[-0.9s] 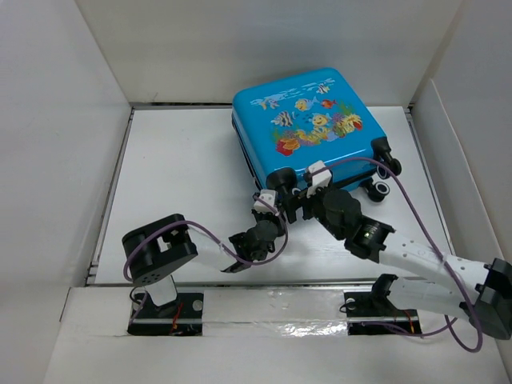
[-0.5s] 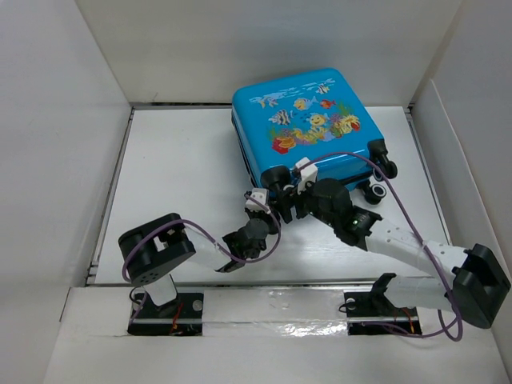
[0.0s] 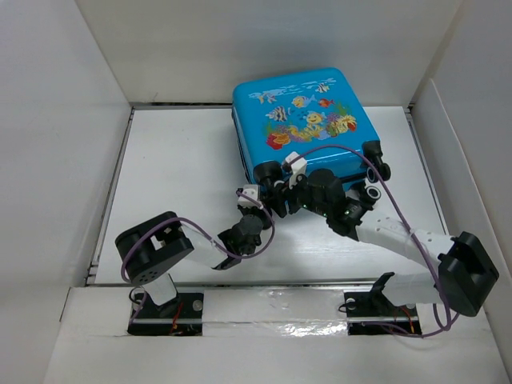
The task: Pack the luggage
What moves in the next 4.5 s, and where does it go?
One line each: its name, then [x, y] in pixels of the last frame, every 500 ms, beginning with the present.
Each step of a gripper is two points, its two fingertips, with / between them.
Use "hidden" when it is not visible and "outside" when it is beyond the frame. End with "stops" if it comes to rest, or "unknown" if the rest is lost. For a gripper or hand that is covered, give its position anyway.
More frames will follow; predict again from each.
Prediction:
blue suitcase with fish print: [305, 133] [304, 134] [303, 134] [303, 134] [303, 133] [304, 133] [310, 138] [307, 142] [301, 145] [294, 147]
robot's left gripper: [268, 199]/[270, 199] [264, 199]/[266, 199] [259, 200]/[261, 200] [260, 200]/[262, 200] [256, 198]/[258, 198] [255, 197]/[257, 197] [258, 198]/[260, 198] [254, 191]/[257, 191] [186, 179]/[203, 166] [199, 183]/[221, 176]
robot's right gripper: [268, 198]/[280, 187] [297, 190]/[297, 190] [281, 203]/[301, 186] [256, 199]/[277, 182] [255, 196]/[270, 188] [257, 197]/[271, 190] [288, 208]/[302, 202] [289, 220]/[301, 211] [249, 228]/[261, 214] [290, 194]/[318, 172]

